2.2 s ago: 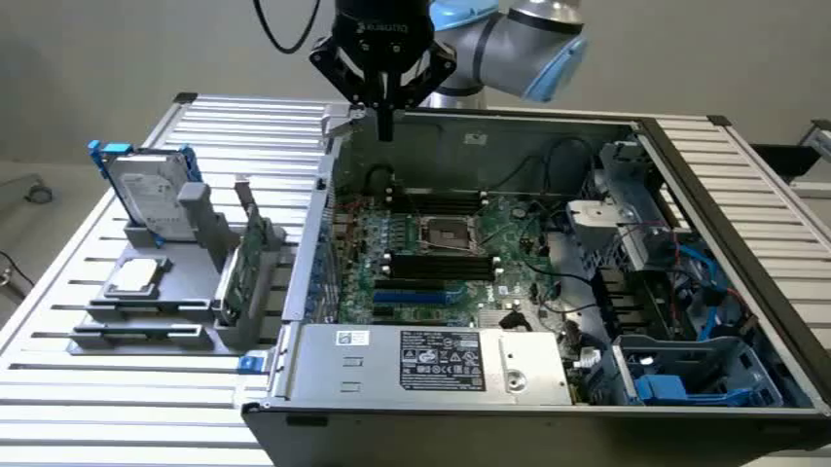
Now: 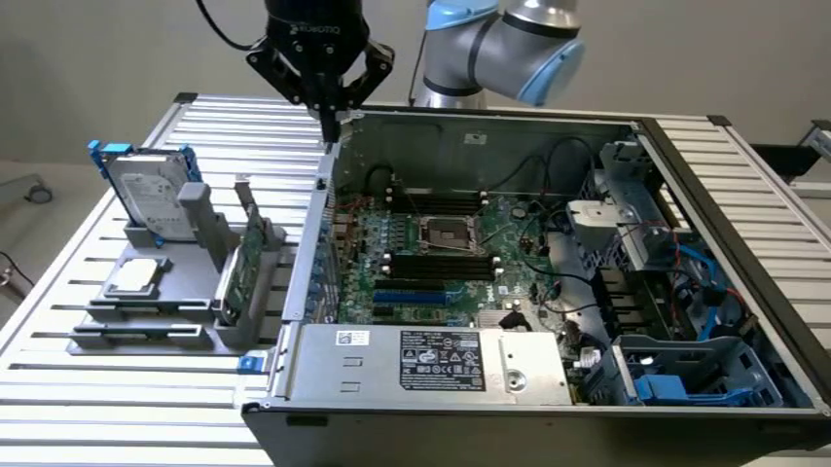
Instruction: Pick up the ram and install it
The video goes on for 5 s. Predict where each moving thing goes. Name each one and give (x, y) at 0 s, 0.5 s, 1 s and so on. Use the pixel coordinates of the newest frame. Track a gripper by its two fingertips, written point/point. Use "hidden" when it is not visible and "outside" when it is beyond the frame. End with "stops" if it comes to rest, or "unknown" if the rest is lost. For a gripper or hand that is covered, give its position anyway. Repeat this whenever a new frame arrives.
gripper: (334, 135)/(334, 135) (311, 137)/(310, 137) (287, 140)/(286, 140) (264, 142)/(263, 142) (241, 145)/(241, 145) (220, 149)/(220, 149) (199, 153)/(198, 153) (179, 158)/(178, 158) (165, 169)/(164, 169) (154, 182)/(154, 182) (143, 195)/(143, 195)

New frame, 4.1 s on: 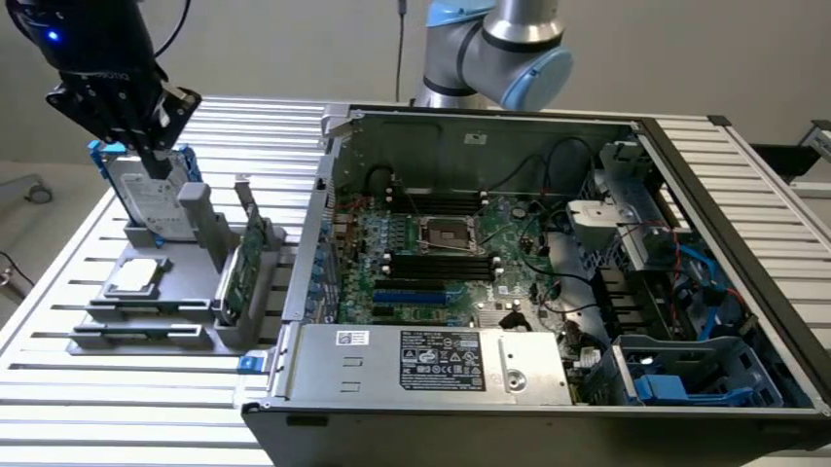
gripper: (163, 171)/(162, 171) (152, 185)/(151, 185) (141, 198)/(140, 198) (130, 210)/(130, 210) (121, 219)/(120, 219) (118, 222)/(118, 222) (116, 224)/(116, 224) (115, 225)/(115, 225) (115, 225)/(115, 225) (115, 225)/(115, 225) (125, 225)/(104, 224)

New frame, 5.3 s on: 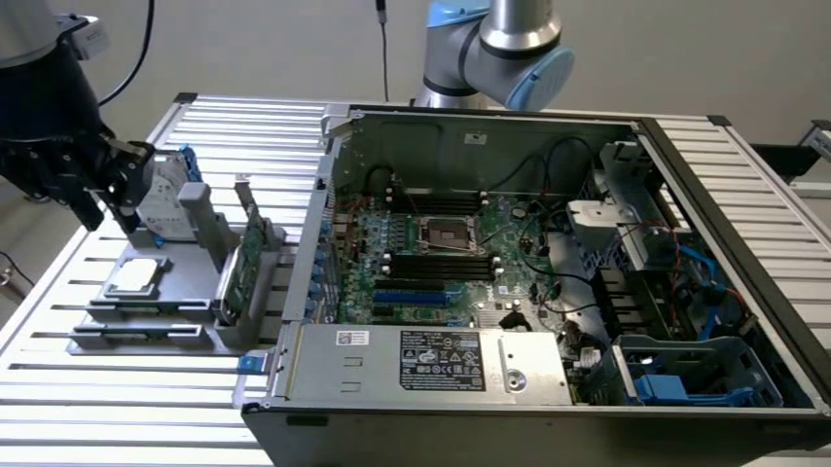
gripper: (128, 226)/(101, 224) (128, 228)/(94, 225) (129, 231)/(94, 230) (132, 234)/(96, 235) (135, 237)/(99, 241) (137, 241)/(101, 247) (140, 244)/(104, 252) (142, 247)/(107, 257) (144, 251)/(109, 262) (145, 253)/(112, 267) (147, 255)/(115, 271)

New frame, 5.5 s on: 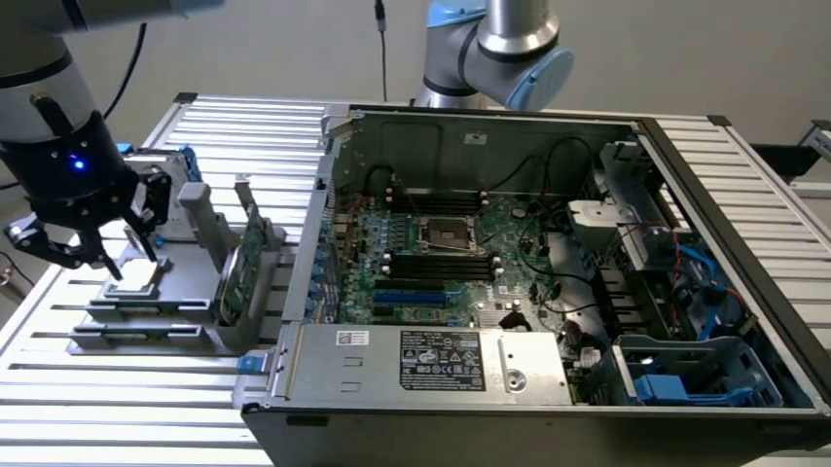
gripper: (148, 257)/(117, 274) (148, 259)/(120, 277) (149, 260)/(121, 279) (148, 261)/(123, 281) (147, 262)/(124, 283) (146, 263)/(124, 285) (145, 265)/(125, 287) (145, 269)/(126, 291) (145, 272)/(128, 295) (144, 276)/(129, 299) (143, 282)/(128, 306)

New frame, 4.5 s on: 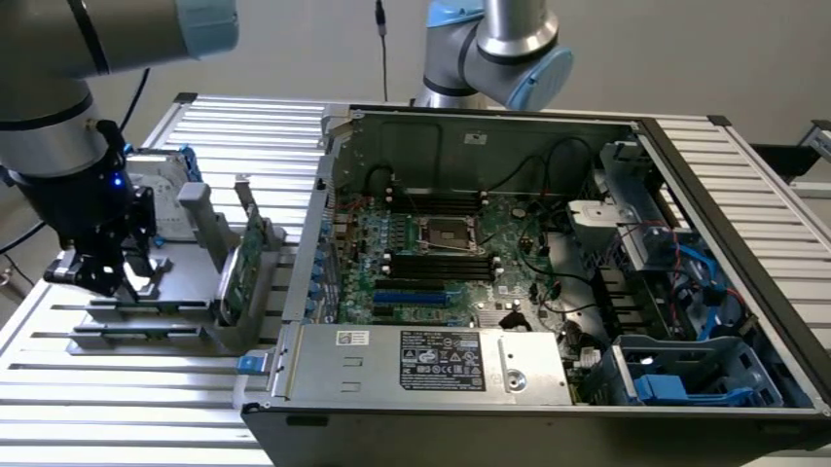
gripper: (144, 276)/(129, 299) (143, 282)/(128, 306) (141, 290)/(127, 314) (139, 296)/(126, 321) (138, 302)/(126, 327) (137, 307)/(127, 332) (138, 313)/(128, 338) stops

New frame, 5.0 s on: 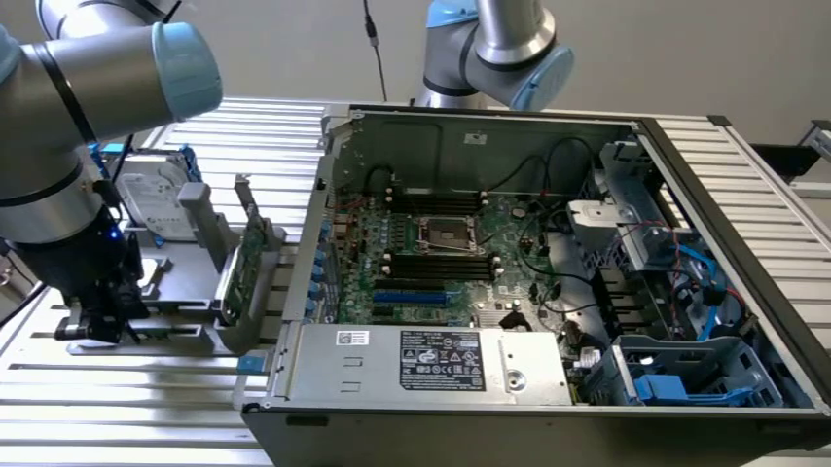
green RAM stick: (138, 332) (138, 332) (138, 332) (138, 332) (137, 331) (137, 330) (137, 329) (136, 327) (134, 324) (133, 322) (129, 318)
gripper: (138, 318)/(129, 343) (139, 319)/(130, 344) (141, 320)/(132, 345) (142, 321)/(134, 345) (142, 324)/(136, 342) (141, 327)/(137, 340) (141, 329)/(138, 338) (140, 331)/(138, 335) (139, 329)/(137, 333) (136, 325)/(134, 329) (133, 320)/(131, 324)

